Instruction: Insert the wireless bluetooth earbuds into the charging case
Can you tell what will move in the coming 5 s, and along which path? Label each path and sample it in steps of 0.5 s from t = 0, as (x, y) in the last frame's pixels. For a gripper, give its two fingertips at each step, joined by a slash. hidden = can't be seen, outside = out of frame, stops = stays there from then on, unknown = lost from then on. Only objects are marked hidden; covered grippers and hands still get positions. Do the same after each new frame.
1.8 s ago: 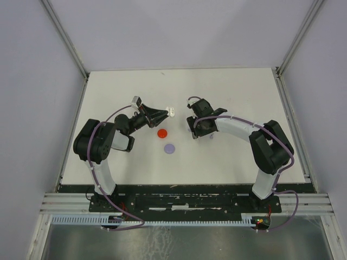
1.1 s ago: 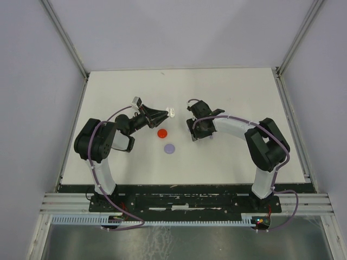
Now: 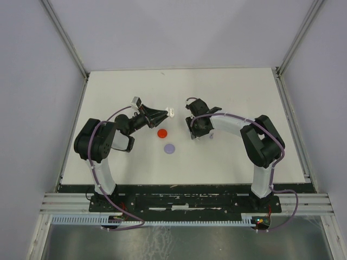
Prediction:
white charging case: (171, 112) (171, 112) (171, 112) (174, 112) (179, 112) (181, 110) (183, 109) stops
white earbud: (198, 139) (198, 139) (197, 139) hidden hidden hidden (182, 105) stops
robot's left gripper: (168, 114)/(167, 112) (168, 114)/(167, 112) (168, 114)/(167, 112) (173, 115)/(172, 113) (177, 115)/(176, 113) (179, 111)/(178, 109) stops
robot's right gripper: (192, 138)/(199, 136) (194, 137)/(198, 136) (195, 135)/(197, 134) (193, 107)/(196, 106) (188, 103)/(189, 102) (184, 101)/(186, 100) (183, 104)/(184, 102) (183, 105)/(184, 104) (183, 105)/(185, 104) (184, 105)/(186, 104) (187, 107)/(189, 105)

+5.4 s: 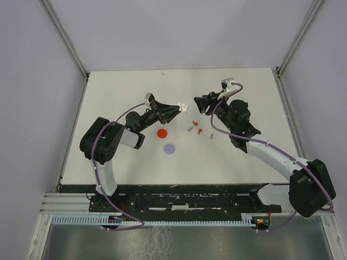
white charging case: (183, 108) (185, 114) (187, 116) (188, 115) (188, 112) (188, 106) (188, 103) (185, 107) (180, 102) (175, 97) (177, 104)
white earbud: (185, 106) (187, 113) (188, 116) (189, 115) (189, 111) (189, 106) (189, 102) (186, 106) hidden hidden hidden
robot's left gripper: (181, 109)/(180, 107) (183, 116)/(183, 114) (184, 119)/(184, 117) (185, 118)/(185, 116) (186, 115)/(186, 114) (185, 103)/(184, 101) (186, 108)/(185, 106) (183, 110)/(182, 108) (178, 107)/(177, 105) (175, 100)/(175, 98) (175, 106)/(176, 104)
robot's right gripper: (194, 98)/(202, 96) (196, 108)/(211, 102) (194, 116)/(208, 110) (192, 119)/(204, 113) (192, 123)/(204, 117) (193, 127)/(206, 122) (183, 117)/(196, 111) (184, 110)/(198, 105) (192, 107)/(209, 104) (204, 115)/(222, 112) (205, 120)/(223, 117)

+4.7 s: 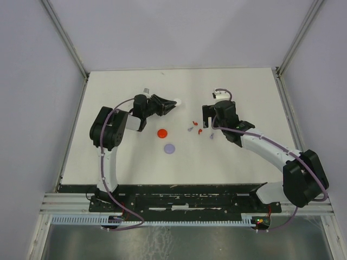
white charging case: (177, 102) (176, 105) (174, 107) (172, 108) (172, 108) (172, 108) hidden (172, 108) stops
robot's left gripper: (176, 105)/(176, 103) (174, 107)/(175, 105) (171, 111)/(174, 106) (160, 111)/(166, 103) (149, 122)/(154, 115) (139, 117)/(144, 110) (137, 121)/(141, 114) stops
robot's right gripper: (205, 119)/(223, 116) (205, 121)/(222, 118) (204, 122)/(222, 119) (202, 123)/(220, 120) (173, 129)/(186, 121) (170, 137)/(182, 128) (165, 140)/(177, 130) (161, 138)/(173, 128) (158, 135)/(170, 125) (157, 135)/(169, 125) (159, 137)/(170, 127)

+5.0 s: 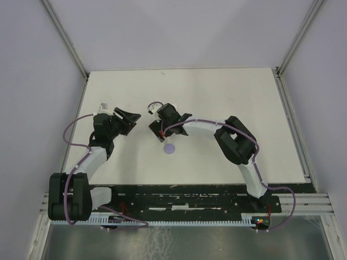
orange charging case: (162, 133) hidden hidden (169, 123) (170, 119) stops
robot's left gripper: (135, 123)/(139, 115) (135, 123)/(140, 115) (137, 124)/(141, 116) (146, 120)/(149, 115) (161, 122)/(163, 117) (164, 122)/(166, 117) (165, 121)/(167, 118) (166, 120)/(167, 119) (166, 121)/(167, 119) (167, 121)/(168, 120) (169, 120)/(170, 118)
robot's right gripper: (159, 137)/(169, 127) (161, 135)/(169, 128) (162, 134)/(168, 128) (169, 125)/(175, 120) (168, 125)/(173, 120) (167, 125)/(172, 120) (167, 125)/(172, 120) (167, 125)/(172, 120) (171, 121)/(183, 112) (176, 120)/(190, 112) (175, 121)/(189, 114)

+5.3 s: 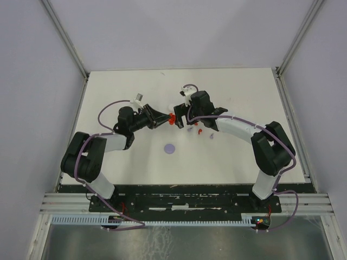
orange charging case: (172, 119) (171, 116) (169, 114) (168, 112) stops
robot's left gripper: (170, 118)/(171, 117) (169, 116)/(170, 115) (168, 112)/(168, 110) stops
robot's right gripper: (175, 123)/(189, 116) (174, 120)/(188, 114) (176, 120)/(190, 114) (191, 119)/(206, 115) (196, 123)/(209, 121) (197, 127)/(206, 126) (196, 129)/(204, 129) (197, 130)/(204, 130) (197, 130)/(202, 129) (198, 130)/(201, 129) (199, 127)/(201, 127)

